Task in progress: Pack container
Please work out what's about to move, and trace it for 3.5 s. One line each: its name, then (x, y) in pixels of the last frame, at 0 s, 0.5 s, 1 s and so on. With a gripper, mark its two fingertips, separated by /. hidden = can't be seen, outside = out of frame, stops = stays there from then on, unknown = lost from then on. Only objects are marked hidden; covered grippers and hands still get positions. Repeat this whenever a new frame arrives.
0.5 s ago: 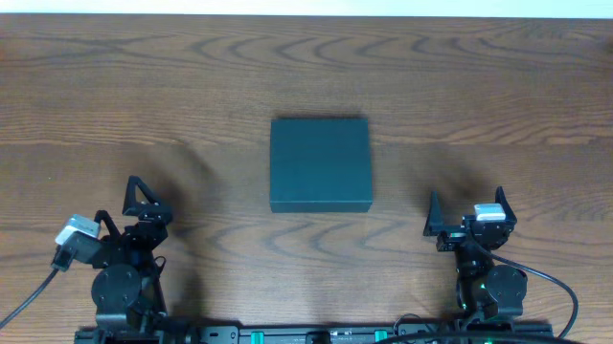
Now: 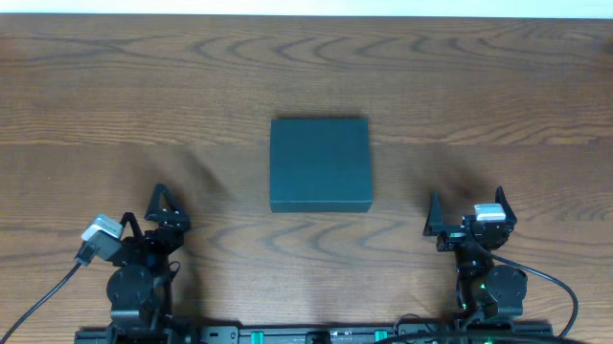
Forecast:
robot's left gripper: (130, 213)/(160, 187) (135, 215)/(166, 190) (140, 217)/(174, 193) (141, 210)/(190, 199) stops

